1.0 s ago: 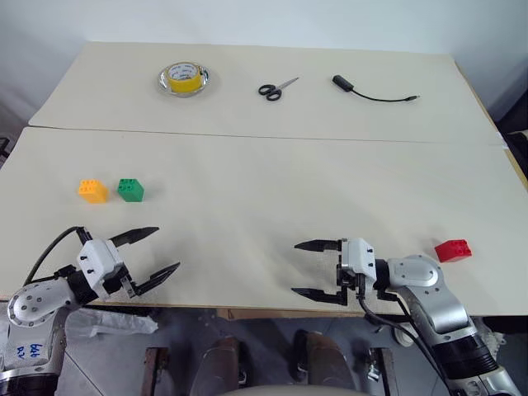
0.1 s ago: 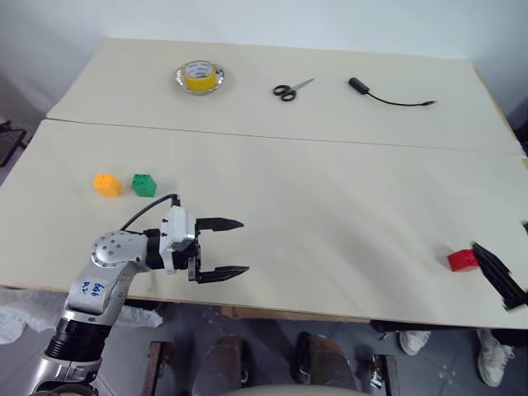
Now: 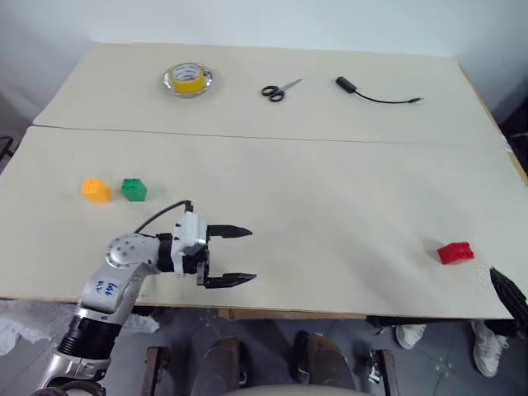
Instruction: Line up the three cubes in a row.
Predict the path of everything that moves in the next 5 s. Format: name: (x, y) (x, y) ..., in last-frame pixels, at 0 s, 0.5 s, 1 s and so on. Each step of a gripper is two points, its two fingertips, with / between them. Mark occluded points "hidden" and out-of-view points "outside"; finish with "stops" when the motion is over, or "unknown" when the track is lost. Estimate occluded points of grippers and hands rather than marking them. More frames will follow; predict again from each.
red cube: (455, 253) (449, 247) (441, 246) (366, 219) (311, 232) stops
green cube: (134, 190) (128, 195) (132, 192) (120, 197) (127, 192) (127, 192) (130, 191) (128, 191) (150, 186) (172, 181) (248, 221)
yellow cube: (97, 191) (91, 196) (95, 193) (82, 200) (89, 193) (89, 193) (92, 191) (90, 192) (94, 190) stops
left gripper: (252, 233)/(257, 276) (260, 231)/(264, 273) (249, 231)/(256, 271) (218, 234)/(230, 270) (200, 239)/(216, 273) (165, 228)/(191, 255) (57, 276)/(99, 271) (104, 196)/(143, 193) (134, 182)/(162, 186) (165, 169)/(181, 179) (251, 210)/(253, 227)
right gripper: (526, 257)/(490, 267) (501, 258)/(463, 263) (443, 239)/(418, 247) (363, 207)/(353, 228) (306, 220)/(304, 242) (304, 204)/(307, 243) (342, 202)/(333, 243) (346, 198)/(335, 240) (351, 202)/(338, 243) (355, 205)/(342, 245) (381, 218)/(364, 257)

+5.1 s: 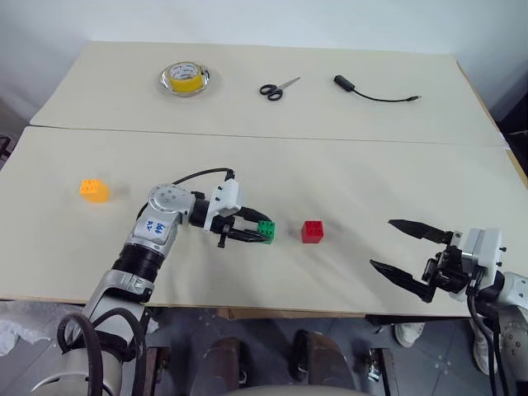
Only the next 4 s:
yellow cube: (94, 190) (96, 189) (92, 191) (101, 186) (95, 190) (100, 189) (154, 199) (211, 224) (208, 229)
left gripper: (271, 220)/(271, 239) (257, 213)/(258, 235) (166, 205)/(186, 232) (26, 254)/(68, 244) (48, 195)/(86, 189) (85, 185)/(114, 185) (148, 191)/(162, 203) (210, 212)/(215, 234) (208, 218)/(210, 242)
right gripper: (388, 221)/(370, 260) (378, 219)/(359, 259) (334, 207)/(322, 250) (309, 202)/(301, 250) (309, 207)/(301, 253) (313, 211)/(304, 256) (332, 218)/(322, 262) (350, 228)/(338, 270) (351, 230)/(339, 272)

